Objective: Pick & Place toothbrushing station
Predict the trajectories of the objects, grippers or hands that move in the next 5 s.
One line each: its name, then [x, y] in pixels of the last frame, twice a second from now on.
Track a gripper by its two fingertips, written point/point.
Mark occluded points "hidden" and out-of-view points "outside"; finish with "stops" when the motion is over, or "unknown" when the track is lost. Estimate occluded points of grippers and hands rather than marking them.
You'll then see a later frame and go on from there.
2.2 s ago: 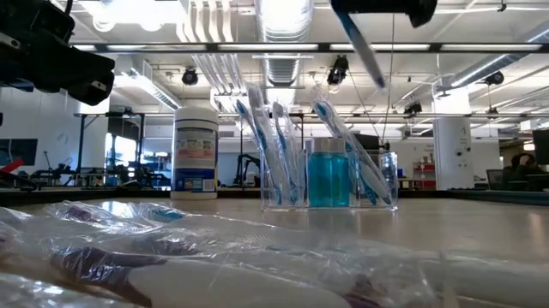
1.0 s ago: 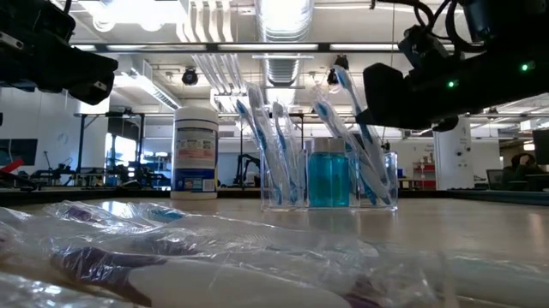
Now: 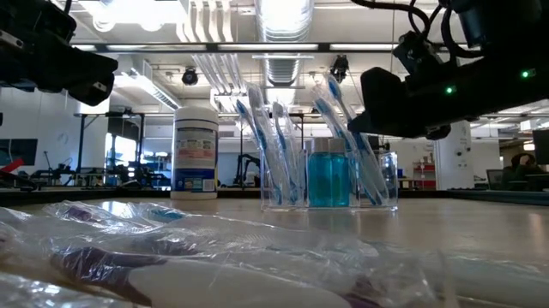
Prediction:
robot's left gripper: [111, 73]/[108, 72] [111, 72]/[109, 71] [111, 72]/[110, 72] [116, 63]/[115, 63] [115, 33]/[115, 33] [115, 25]/[115, 25] [113, 18]/[113, 17] [113, 29]/[111, 28] [109, 26]/[107, 25] [93, 13]/[91, 11] [93, 13]/[91, 11]
robot's right gripper: [347, 128]/[353, 130] [350, 63]/[361, 70] [407, 16]/[406, 17] [422, 30]/[422, 31] [428, 35]/[428, 35] outside [446, 22]/[446, 23] [422, 43]/[422, 43] [382, 8]/[382, 8] [355, 46]/[358, 92] [406, 224]/[400, 217]

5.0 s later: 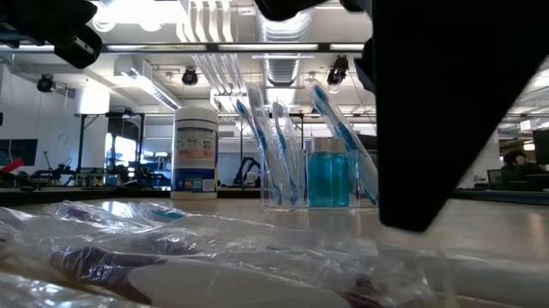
wrapped blue and white toothbrush: [446, 267] [444, 258] [429, 224] [363, 89] [332, 25] [314, 5] [300, 20] [291, 34] [290, 28] stops
robot's left gripper: [93, 13]/[91, 11] [93, 13]/[91, 11] [93, 14]/[90, 11] [93, 14]/[91, 12] [98, 17]/[96, 15] [111, 28]/[109, 26] [141, 55]/[136, 52] [190, 28]/[180, 12] outside outside outside
robot's right gripper: [406, 224]/[400, 217] outside/[448, 277] outside [384, 112]/[383, 112] outside outside [292, 36]/[292, 36] [287, 45]/[288, 45] [287, 37]/[287, 37] stops

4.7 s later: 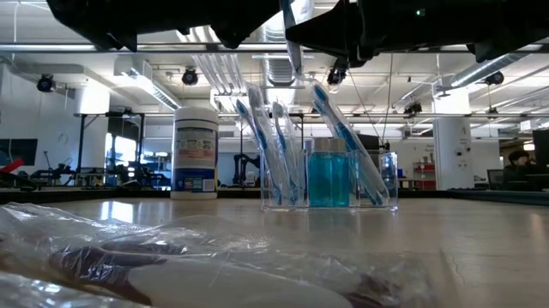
wrapped blue and white toothbrush: [290, 26] [290, 26] [286, 22] [225, 3] [184, 31] [215, 54] [247, 78] [273, 102] [276, 131] [271, 136] [265, 137]
robot's left gripper: outside outside outside outside [184, 2]/[183, 0] [208, 31]/[208, 29] [255, 52]/[256, 50] [277, 93]/[278, 92] [281, 127]/[282, 126] [281, 125]/[284, 121] [273, 115]/[277, 109]
robot's right gripper: [287, 35]/[287, 35] [286, 36]/[286, 36] [284, 35]/[286, 38] [284, 36]/[287, 43] [293, 20]/[293, 24] [315, 5]/[315, 5] [318, 6]/[318, 6] [318, 9]/[318, 9] [318, 11]/[318, 11] stops

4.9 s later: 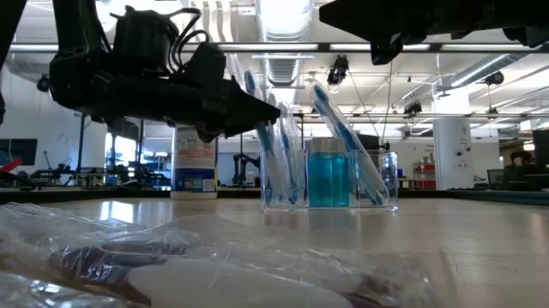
wrapped purple and white toothbrush: [214, 259] [214, 259] [214, 259] [214, 259] [214, 259] [214, 259] [214, 259] [214, 259] [225, 255] [246, 200] [259, 76]
robot's left gripper: [275, 116]/[279, 110] [253, 72]/[254, 65] [164, 20]/[152, 6] [120, 44]/[120, 43] [115, 58]/[114, 58] [114, 57]/[113, 56] [114, 53]/[113, 52] [115, 52]/[113, 51] [114, 53]/[113, 51] [114, 52]/[113, 52] [114, 60]/[114, 59]
robot's right gripper: [319, 14]/[319, 14] [319, 14]/[319, 14] [319, 19]/[319, 19] [312, 44]/[312, 44] [308, 62]/[308, 62] [210, 36]/[228, 68] [170, 156]/[230, 188] [198, 247]/[255, 251] [260, 304]/[292, 290] outside/[308, 304] [229, 125]/[230, 126]

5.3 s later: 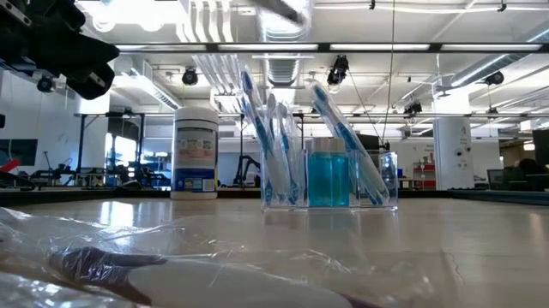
wrapped purple and white toothbrush: [268, 2] [306, 19] [345, 36] [341, 33] [335, 22] [330, 24] [330, 23] [331, 22] [327, 10] stops
robot's left gripper: [115, 60]/[113, 58] [116, 57]/[114, 56] [120, 47]/[119, 45] [162, 34]/[159, 27] outside outside outside outside outside outside outside
robot's right gripper: outside outside [340, 35]/[340, 36] [338, 45]/[338, 45] [331, 18]/[331, 19] [325, 24]/[326, 25] [325, 25]/[326, 26] [327, 20]/[328, 22] [324, 3]/[325, 5] stops

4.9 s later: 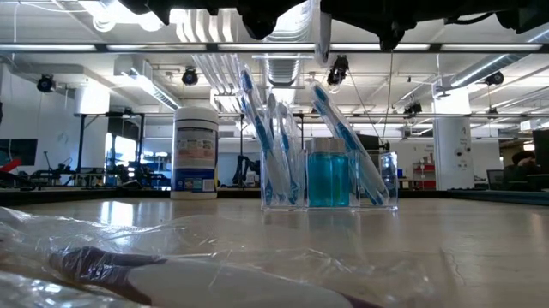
wrapped purple and white toothbrush: [325, 9] [321, 7] [317, 5] [315, 5] [313, 13] [317, 21] [318, 23] [318, 24] [336, 28] [367, 46] [377, 67]
robot's left gripper: outside outside outside outside outside outside [326, 4]/[326, 2] [325, 8]/[325, 5] [291, 3]/outside outside outside
robot's right gripper: [321, 5]/[322, 7] [311, 4]/[311, 6] [312, 2]/[313, 4] [316, 3]/[317, 8] outside outside outside outside outside [368, 1]/[367, 1] [366, 71]/[366, 71]

